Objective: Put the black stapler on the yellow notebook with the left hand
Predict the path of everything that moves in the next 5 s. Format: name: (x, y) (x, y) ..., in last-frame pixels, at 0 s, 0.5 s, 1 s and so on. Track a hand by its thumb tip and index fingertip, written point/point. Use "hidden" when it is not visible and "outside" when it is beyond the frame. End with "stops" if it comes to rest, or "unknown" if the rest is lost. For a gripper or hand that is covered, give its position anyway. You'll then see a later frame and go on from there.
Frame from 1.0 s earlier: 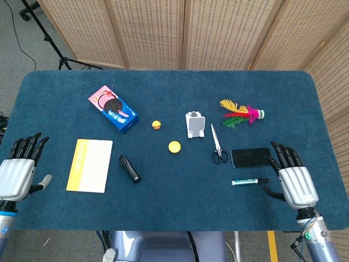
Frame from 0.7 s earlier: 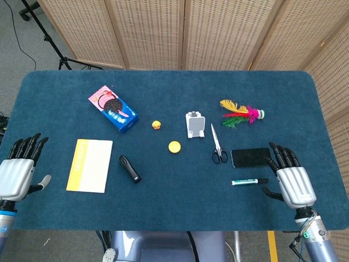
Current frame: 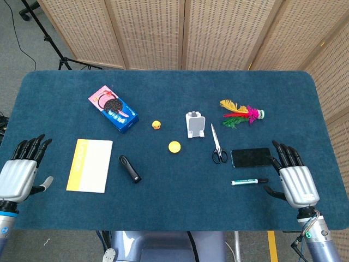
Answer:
black stapler: (130, 169) (130, 169) (130, 169) (130, 169) (130, 169) (130, 169) (130, 169) (130, 169) (130, 169) (130, 166) (119, 163)
left robot hand: (51, 178)/(51, 140) (61, 177)/(68, 140) (83, 169)/(99, 136) (106, 170)/(124, 142) (122, 176)/(141, 152) (129, 178)/(145, 161) (127, 180)/(141, 166) (124, 179)/(137, 165) (126, 177)/(136, 168) (127, 172)/(135, 166) (116, 169)/(124, 162)
right robot hand: (265, 187)/(268, 157) (262, 188)/(266, 158) (264, 187)/(267, 157) (266, 185)/(270, 155) (268, 182)/(271, 153) (269, 181)/(271, 152) (269, 181)/(272, 152) (269, 180)/(272, 151) stops

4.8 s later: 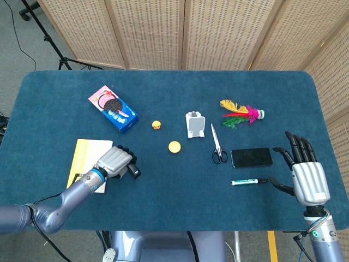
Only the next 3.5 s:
black stapler: (129, 164) (104, 162) (84, 164) (79, 163) (77, 163) (83, 163) stops
left robot hand: (127, 169)/(134, 163) (101, 167)/(109, 160) (81, 170)/(89, 162) (76, 171)/(83, 162) (75, 170)/(82, 161) (79, 169)/(87, 156) (77, 167)/(88, 143) (75, 164)/(87, 135)

